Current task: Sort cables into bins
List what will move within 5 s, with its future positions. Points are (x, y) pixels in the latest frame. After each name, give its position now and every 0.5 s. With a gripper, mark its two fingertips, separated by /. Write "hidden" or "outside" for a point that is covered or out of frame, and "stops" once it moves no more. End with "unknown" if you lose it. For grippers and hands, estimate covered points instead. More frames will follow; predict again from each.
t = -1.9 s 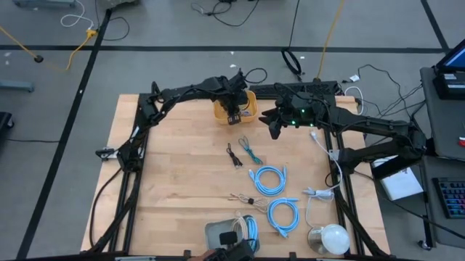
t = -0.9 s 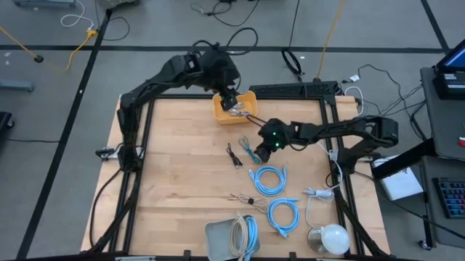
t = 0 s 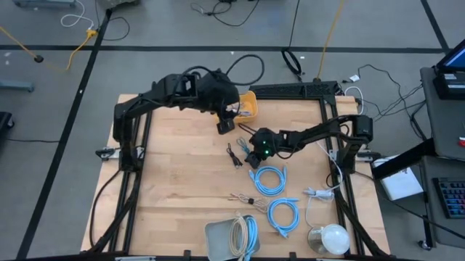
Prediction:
robot's left gripper: (235, 103)/(238, 114) (231, 101)/(234, 112) (231, 100)/(234, 111) (229, 101)/(233, 112) (229, 102)/(233, 113) (229, 102)/(233, 113) (224, 102)/(228, 113) (220, 104)/(224, 115) stops
robot's right gripper: (247, 159)/(249, 156) (249, 150)/(250, 148) (250, 152)/(255, 144) (246, 154)/(250, 148) (247, 153)/(250, 148) (248, 150)/(249, 150) (250, 133)/(251, 133) (256, 95)/(256, 94) (246, 104)/(247, 103) (241, 107)/(242, 106) (237, 112)/(237, 111)

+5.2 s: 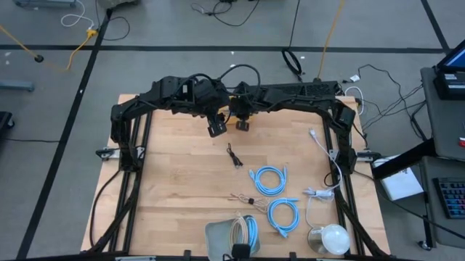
blue coiled cable: (269, 181) (269, 181) (269, 181) (269, 181) (269, 181) (269, 181) (269, 181) (269, 181) (271, 179) (265, 184) (257, 190)
robot's left gripper: (220, 105)/(224, 116) (220, 106)/(224, 117) (220, 106)/(224, 117) (212, 103)/(216, 114) (210, 146)/(210, 155) (227, 163)/(229, 172) (219, 191)/(218, 201) (223, 197)/(224, 208) (223, 197)/(224, 208) (224, 193)/(226, 204) (211, 169)/(216, 179)
robot's right gripper: (235, 113)/(235, 112) (236, 110)/(236, 108) (236, 110)/(238, 104) (245, 102)/(248, 94) (272, 105)/(276, 96) (277, 145)/(280, 138) (274, 175)/(276, 170) (276, 192)/(276, 184) (283, 195)/(282, 188) (261, 181)/(261, 181) (257, 198)/(257, 198)

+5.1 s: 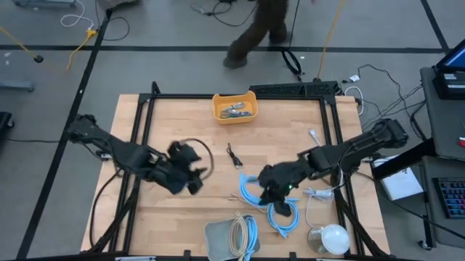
blue coiled cable: (255, 191) (250, 199) (251, 205) (255, 210) (260, 214) (261, 218) (262, 220) (262, 223) (257, 229) (242, 229) (242, 234)
grey plastic bin: (232, 239) (232, 239) (232, 239) (232, 239) (232, 239) (234, 238) (236, 237) (238, 236) stops
beige coiled cable: (238, 236) (238, 236) (238, 236) (238, 236) (238, 236) (241, 236) (243, 236) (246, 236) (248, 234) (248, 234) hidden
blue coiled cable: (249, 236) (249, 236) (249, 236) (249, 236) (249, 236) (251, 237) (254, 237) (256, 237) (259, 236) (259, 236) hidden
robot's left gripper: (203, 160)/(209, 169) (194, 149)/(201, 157) (196, 154)/(203, 162) (219, 193)/(225, 201) (210, 245)/(210, 246) (194, 256)/(194, 256) (205, 242)/(205, 242) (214, 228)/(214, 228) (215, 216)/(216, 216) (212, 208)/(212, 208) (205, 202)/(206, 202)
robot's right gripper: (258, 204)/(258, 203) (255, 212)/(255, 211) (261, 223)/(261, 222) (265, 238)/(265, 237) (273, 236)/(273, 236) (266, 238)/(265, 237) (267, 235)/(267, 235) (278, 241)/(277, 240) (273, 243)/(273, 243) (256, 239)/(256, 238) (259, 245)/(259, 245)

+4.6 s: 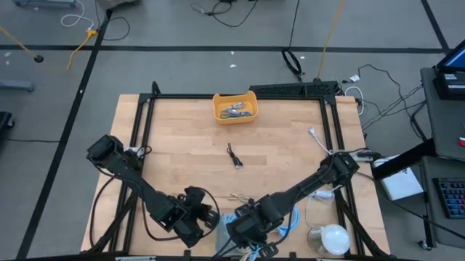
blue coiled cable: (239, 229) (243, 236) (247, 242) (237, 234) (240, 232) stops
robot's left gripper: (211, 207)/(211, 207) (204, 201)/(205, 201) (205, 201)/(205, 201) (205, 203)/(205, 203) (219, 212)/(220, 214) (224, 199)/(225, 200) (221, 165)/(221, 169) (217, 148)/(214, 157) (224, 151)/(222, 158) (227, 141)/(229, 150) (220, 138)/(222, 145)
robot's right gripper: (252, 241)/(252, 241) (261, 248)/(261, 247) (260, 254)/(260, 253) (254, 252)/(250, 246) (256, 223)/(254, 217) (289, 218)/(288, 213) (267, 197)/(268, 192) (259, 179)/(260, 174) (255, 167)/(256, 163) (257, 180)/(258, 177) (264, 197)/(265, 194)

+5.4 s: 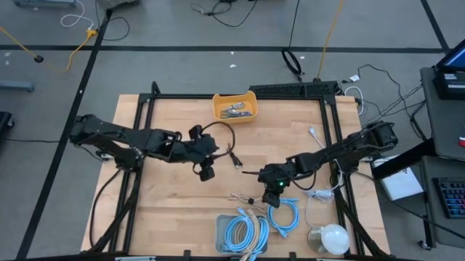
robot's left gripper: (219, 149)/(221, 156) (218, 156)/(220, 163) (217, 159)/(219, 166) (217, 158)/(219, 165) (216, 157)/(218, 164) (214, 157)/(216, 164) (213, 157)/(215, 163) (213, 160)/(215, 167) stops

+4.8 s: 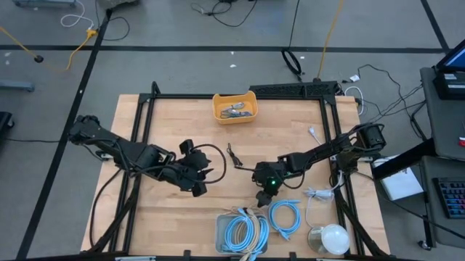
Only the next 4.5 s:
thin beige cable with black strap: (245, 210) (243, 186) (240, 161) (238, 136) (238, 121) (238, 110) (238, 113) stops
robot's left gripper: (212, 161)/(214, 168) (211, 162)/(213, 169) (211, 163)/(213, 170) (210, 162)/(212, 169) (211, 156)/(214, 162) (211, 154)/(215, 160) (212, 151)/(215, 157) (212, 152)/(216, 158) (215, 154)/(218, 160) (214, 161)/(216, 168)
robot's right gripper: (258, 207)/(261, 203) (255, 213)/(256, 212) (242, 185)/(242, 185) (247, 140)/(247, 140) (248, 104)/(248, 104) (249, 107)/(249, 107) (245, 111)/(247, 106) (249, 108)/(252, 101) (260, 141)/(260, 139) (257, 179)/(258, 176)

